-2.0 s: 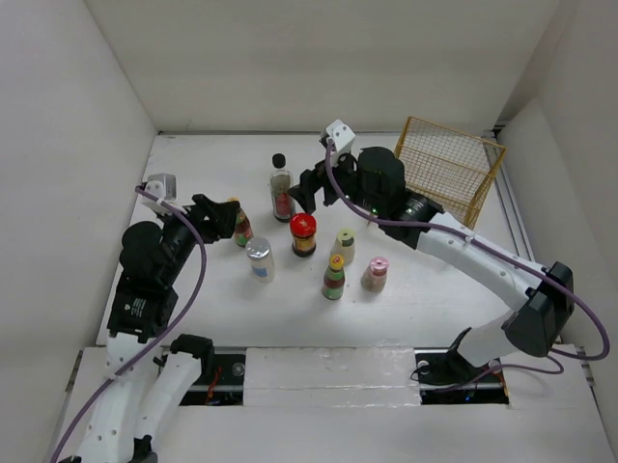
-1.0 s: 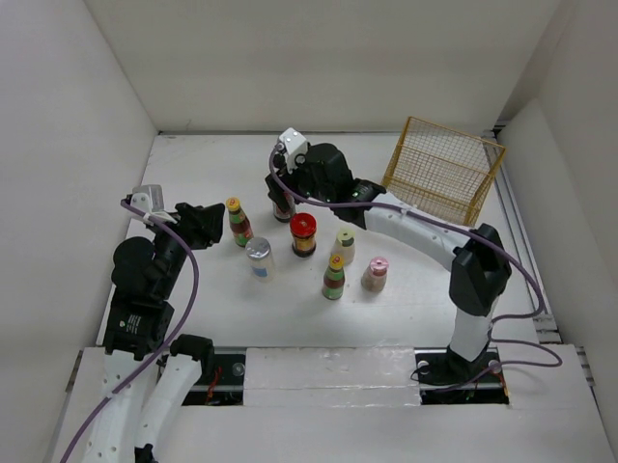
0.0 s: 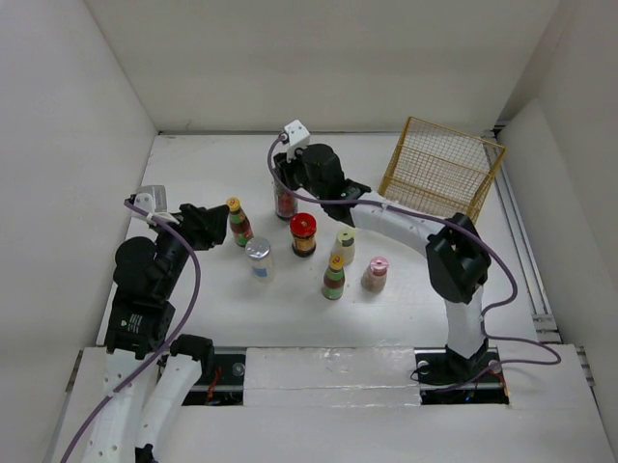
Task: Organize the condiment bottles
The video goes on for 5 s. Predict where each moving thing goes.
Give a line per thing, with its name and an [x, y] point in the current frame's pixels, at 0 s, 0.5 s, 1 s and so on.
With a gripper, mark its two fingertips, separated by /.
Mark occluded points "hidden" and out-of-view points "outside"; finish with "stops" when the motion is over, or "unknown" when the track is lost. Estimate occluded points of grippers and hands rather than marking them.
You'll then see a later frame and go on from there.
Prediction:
tall clear bottle with black cap: [285, 187] [353, 112] [411, 98] [431, 100] [415, 146] [416, 152] stops
yellow-capped sauce bottle: [239, 224] [239, 224] [239, 224] [239, 224] [239, 224] [239, 224] [239, 224] [239, 224] [239, 224] [239, 224] [267, 173]
robot's left gripper: [204, 207]/[225, 205] [205, 207]/[226, 206] [206, 207]/[227, 206] [208, 207]/[228, 206] [208, 206]/[229, 205] [208, 206]/[229, 205] [204, 206]/[222, 204] [189, 210]/[204, 205] [181, 212]/[197, 205] stops
robot's right gripper: [274, 168]/[285, 161] [358, 63]/[373, 59] [416, 56]/[431, 54] [432, 61]/[447, 59] [417, 118]/[429, 117] [413, 122]/[435, 123] [410, 90]/[421, 89] [268, 199]/[282, 185] [232, 218]/[250, 195] [227, 211]/[235, 201] [261, 157]/[272, 148]

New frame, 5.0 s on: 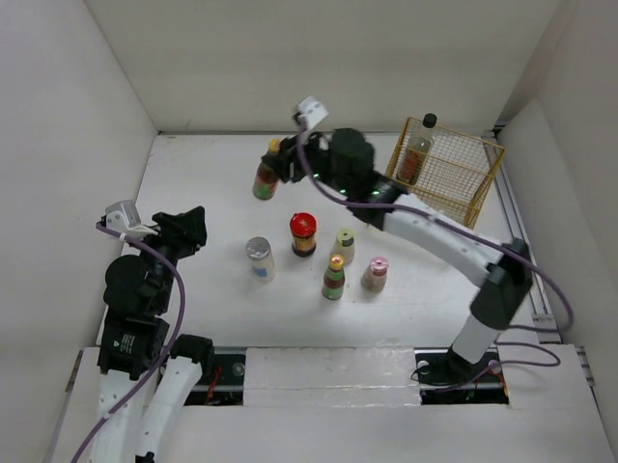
yellow-capped sauce bottle: [267, 172] [440, 116] [461, 125] [454, 149] [442, 174] stops
yellow-capped sauce bottle: [334, 278] [334, 278] [334, 278] [334, 278] [334, 278] [334, 278] [334, 278] [334, 278] [333, 277] [343, 219] [472, 133]
robot's left gripper: [183, 213]/[199, 206] [184, 213]/[200, 207] [185, 213]/[201, 207] [187, 212]/[203, 207] [187, 212]/[204, 206] [188, 212]/[205, 206] [190, 212]/[213, 206] [192, 211]/[215, 206] stops
robot's right gripper: [261, 157]/[273, 147] [443, 82]/[461, 82] [464, 99]/[479, 100] [458, 128]/[472, 131] [444, 148]/[461, 152] [445, 119]/[455, 121] [331, 243]/[354, 226] [321, 274]/[346, 254] [324, 258]/[336, 250] [342, 200]/[356, 193] [487, 102]/[505, 106]

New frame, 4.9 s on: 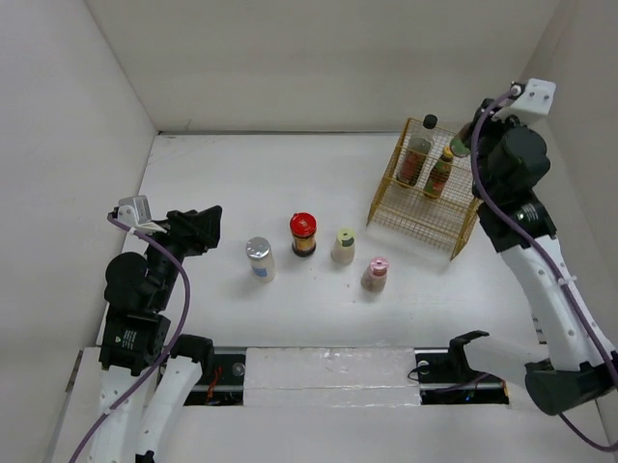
yellow-capped sauce bottle: [470, 134] [490, 128] [480, 147] [460, 178] [459, 180] [459, 180] [459, 180] [459, 180] [459, 180] [459, 180] hidden
red-lidded jar: [303, 235] [303, 235] [303, 235] [303, 235] [303, 235] [303, 235] [303, 235] [304, 233] [316, 209] [398, 161] [411, 164]
robot's right gripper: [479, 107]/[497, 110] [500, 102]/[516, 105] [488, 121]/[503, 124] [470, 151]/[483, 155] [461, 152]/[482, 159] [394, 140]/[407, 138] [292, 240]/[314, 218] [289, 233]/[307, 217] [302, 214]/[322, 197] [393, 150]/[420, 146] [400, 148]/[426, 145]

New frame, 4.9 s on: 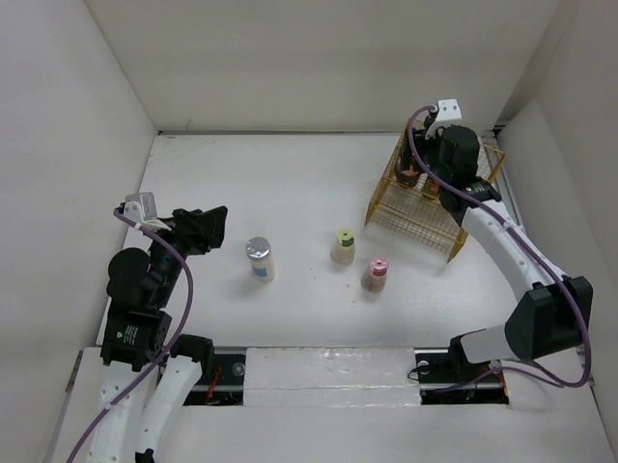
red-lidded jar: [412, 161] [404, 176] [401, 183] stops
white shaker with silver lid: [260, 259] [260, 259] [260, 259] [260, 259] [260, 259] [272, 249] [335, 190] [425, 159] [444, 170] [453, 177] [444, 189]
robot's right gripper: [401, 148]/[428, 145] [392, 165]/[416, 162] [389, 170]/[417, 168] [379, 141]/[383, 140] [261, 286]/[272, 253] [248, 265]/[263, 237] [265, 242]/[280, 222] [419, 148]/[448, 146] [448, 160]/[475, 163] [450, 160]/[475, 163] [439, 174]/[462, 177]

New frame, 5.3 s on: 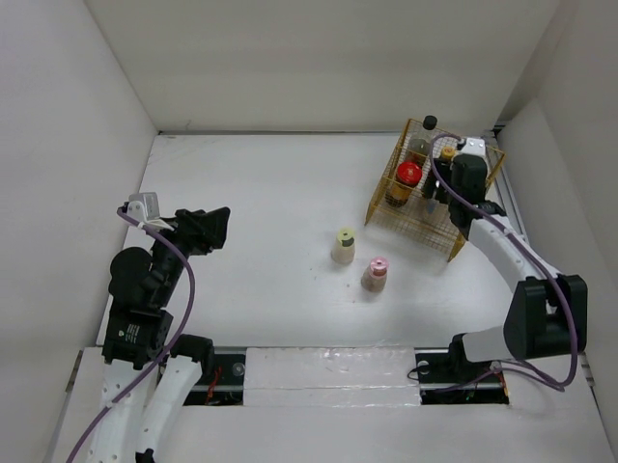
spice jar with pale green cap: [344, 246] [344, 246] [344, 246] [348, 235] [365, 205] [397, 196] [395, 203] [393, 207] stops
spice jar with pink cap: [376, 275] [376, 275] [376, 275] [376, 275] [376, 275] [376, 275] [376, 275] [376, 275] [378, 270] [391, 244] [410, 214]
robot's right gripper: [432, 183]/[460, 188] [383, 172]/[410, 166] [345, 247]/[370, 233] [335, 242]/[349, 234] [359, 200]/[377, 193] [392, 188]/[410, 186] [384, 201]/[406, 199] [376, 214]/[408, 207] [363, 282]/[392, 272] [371, 263]/[387, 259] [403, 206]/[423, 205]

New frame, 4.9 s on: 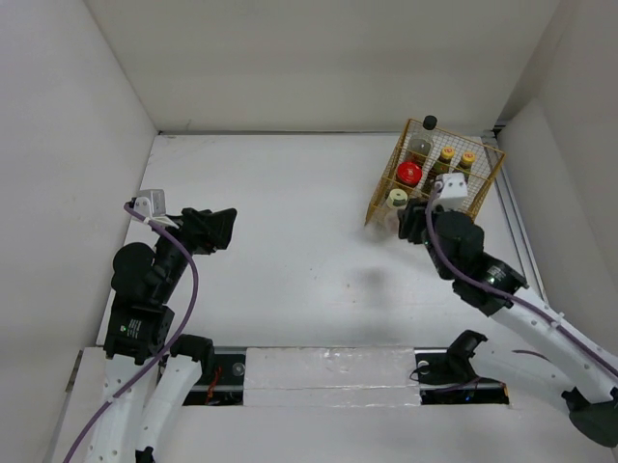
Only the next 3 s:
spice jar with pink cap: [403, 220] [427, 209] [427, 215] [424, 221] stops
robot's left gripper: [210, 209]/[233, 208] [210, 209]/[234, 208] [210, 209]/[237, 209] [212, 209]/[246, 210] stops
robot's right gripper: [398, 211]/[419, 209] [429, 195]/[449, 197] [420, 210]/[438, 212] [416, 190]/[451, 192] [315, 240]/[334, 213] [279, 282]/[295, 255] [281, 280]/[300, 255]

